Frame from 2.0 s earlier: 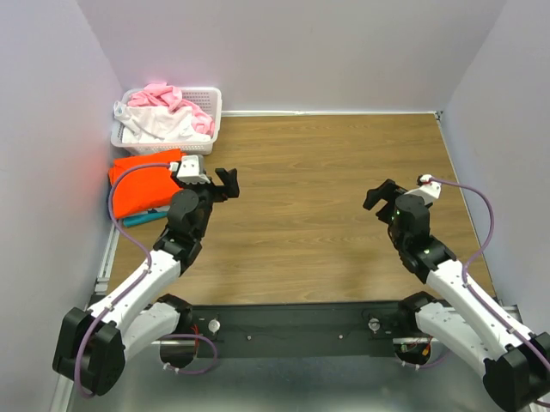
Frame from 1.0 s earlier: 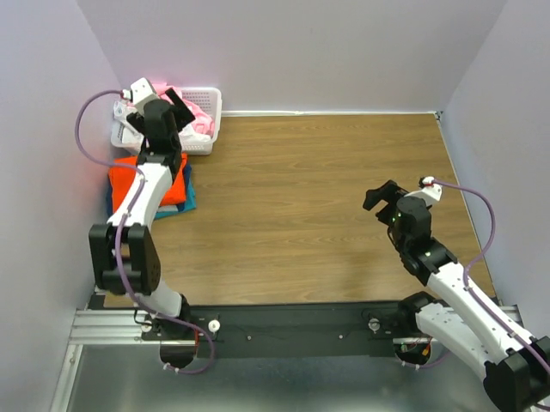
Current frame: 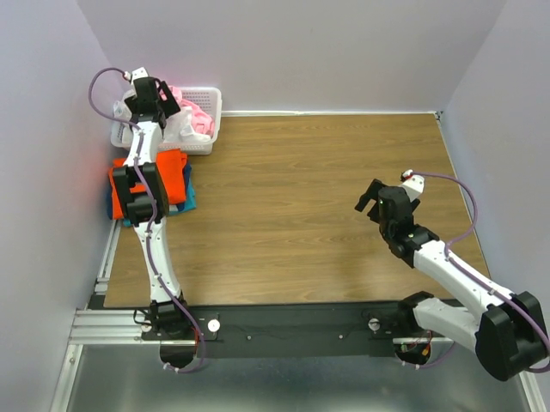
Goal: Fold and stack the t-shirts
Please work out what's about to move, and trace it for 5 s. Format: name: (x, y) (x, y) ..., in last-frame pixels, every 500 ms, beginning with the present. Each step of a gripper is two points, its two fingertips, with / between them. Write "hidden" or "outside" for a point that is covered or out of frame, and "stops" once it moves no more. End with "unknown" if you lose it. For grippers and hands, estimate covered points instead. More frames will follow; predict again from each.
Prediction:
white t-shirt: (160, 124) (160, 125) (160, 125) (160, 125) (162, 122) (165, 109) (165, 97) (175, 113) (175, 120) (174, 141) (174, 141)
pink t-shirt: (173, 106) (173, 106) (173, 106) (173, 106) (175, 107) (178, 108) (180, 100) (186, 98) (180, 104) (176, 117) (176, 117)
robot's left gripper: (147, 117)/(169, 106) (158, 120)/(163, 118) (159, 118)/(159, 118) (154, 118)/(160, 115) (160, 121)/(160, 121) (138, 63)/(138, 63) (129, 9)/(129, 9) outside (142, 37)/(142, 37) (143, 90)/(168, 82) (156, 139)/(180, 129)
robot's right gripper: (363, 197)/(388, 209) (363, 196)/(389, 208) (363, 196)/(389, 208) (365, 196)/(391, 208) (365, 195)/(391, 208) (368, 190)/(394, 203) (372, 188)/(396, 201) (373, 189)/(398, 202) (369, 196)/(395, 209) stops

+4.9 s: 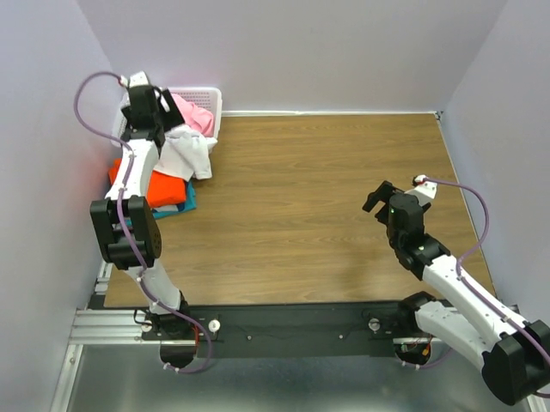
white t-shirt: (174, 141) (174, 141) (174, 141) (174, 139) (184, 122) (203, 121) (285, 181) (324, 212) (317, 213) stops
robot's left gripper: (151, 127)/(175, 117) (164, 146)/(187, 136) (170, 142)/(187, 135) (179, 134)/(179, 134) (155, 81)/(155, 81) (165, 21)/(165, 21) (291, 89)/(291, 89) (304, 149)/(304, 149) (255, 170)/(260, 169) (227, 197)/(251, 190) (216, 223)/(239, 212)
robot's right gripper: (371, 194)/(397, 207) (371, 192)/(396, 205) (371, 192)/(397, 205) (373, 190)/(398, 203) (375, 188)/(400, 201) (374, 188)/(398, 201) (375, 188)/(399, 201) (374, 189)/(397, 202) (347, 202)/(373, 210) (302, 214)/(329, 213) (267, 247)/(292, 238)

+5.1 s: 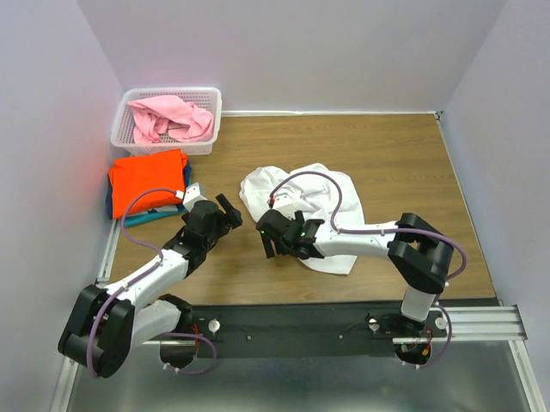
white t-shirt: (313, 212) (313, 212) (313, 212) (316, 204) (317, 203) (318, 203) (316, 191) (276, 165) (263, 192) (282, 201) (297, 187)
robot's left gripper: (216, 223)/(239, 212) (216, 221)/(238, 210) (220, 221)/(243, 211) (253, 218)/(277, 214) (261, 214)/(285, 211) (267, 215)/(267, 215) (231, 165)/(231, 165) (121, 114)/(121, 114) (99, 118)/(99, 118) (219, 127)/(219, 127) (237, 108)/(237, 108)
robot's right gripper: (270, 247)/(294, 239) (283, 244)/(297, 241) (296, 237)/(296, 237) (330, 207)/(330, 207) (351, 206)/(351, 206) (357, 205)/(357, 205) (371, 179)/(371, 179) (428, 124)/(428, 124) (425, 134)/(425, 134) (380, 174)/(380, 174) (393, 169)/(393, 169)

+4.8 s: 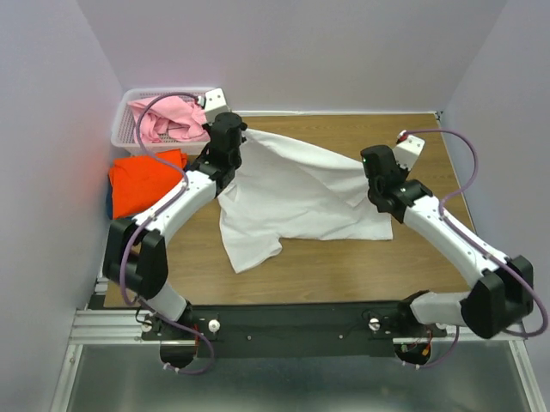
white t-shirt: (297, 196) (297, 176) stops
robot's left gripper: (227, 125)/(227, 125) (250, 92)/(250, 92) (239, 100)/(265, 96) (222, 170)/(248, 162) (230, 223)/(255, 215) (232, 241)/(253, 234) (237, 240)/(252, 235) (245, 236)/(245, 236) (246, 233)/(246, 233) (246, 228)/(246, 228) (246, 227)/(246, 227)
robot's right gripper: (388, 177)/(388, 177) (390, 157)/(390, 157) (382, 137)/(405, 152) (394, 170)/(415, 191) (395, 182)/(414, 203) (394, 183)/(413, 205) (394, 184)/(413, 206) (396, 184)/(415, 205) (388, 197)/(409, 217) (379, 216)/(399, 232) (379, 223)/(394, 235)

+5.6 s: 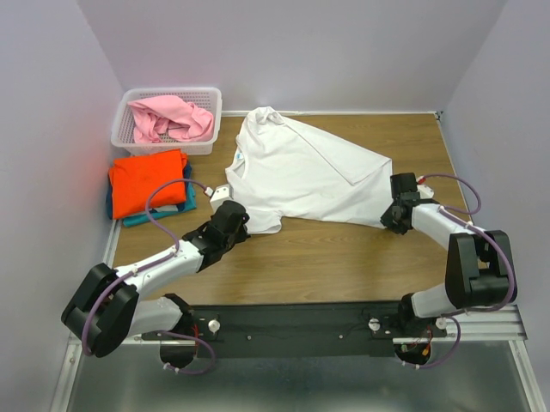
white t-shirt: (298, 176) (297, 173) (309, 176) (305, 192) (298, 209) (296, 220) (295, 219) (294, 218) (294, 218) (294, 218) (297, 213)
robot's left gripper: (245, 227)/(245, 227) (239, 220)/(239, 220) (204, 164)/(204, 164) (144, 128)/(144, 128) (79, 152)/(79, 152) (167, 92)/(167, 92) (241, 125)/(258, 125) (236, 123)/(263, 122) (226, 176)/(252, 172) (234, 185)/(259, 181) (239, 184)/(263, 180)
robot's right gripper: (386, 225)/(390, 227) (390, 213)/(390, 213) (419, 153)/(419, 153) (463, 127)/(463, 127) (518, 146)/(518, 146) (462, 136)/(462, 136) (389, 166)/(401, 174) (379, 154)/(402, 170) (367, 187)/(390, 202) (362, 197)/(385, 210) (362, 185)/(384, 197)

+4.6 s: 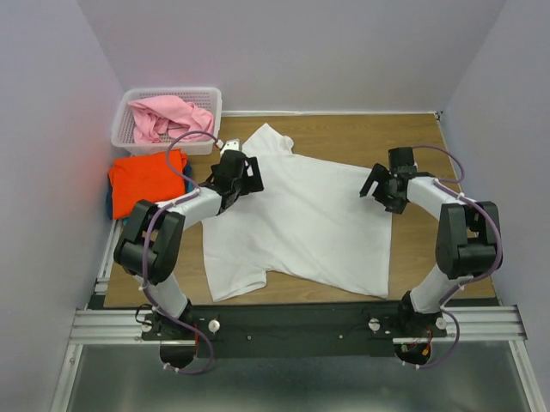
white t-shirt: (294, 218) (298, 213) (301, 206) (304, 199) stops
robot's left gripper: (235, 185)/(259, 181) (240, 183)/(263, 179) (243, 175)/(266, 171) (247, 168)/(270, 164) (244, 157)/(269, 153) (250, 212)/(276, 209) (246, 274)/(272, 266) (247, 291)/(267, 280) (248, 288)/(262, 275) (248, 277)/(254, 271) (254, 268)/(254, 268)
robot's right gripper: (362, 196)/(385, 209) (361, 183)/(384, 195) (362, 174)/(384, 186) (366, 165)/(388, 177) (371, 150)/(393, 164) (391, 172)/(413, 191) (392, 181)/(413, 201) (390, 183)/(412, 203) (390, 184)/(412, 203) (390, 184)/(412, 203) (390, 193)/(412, 211)

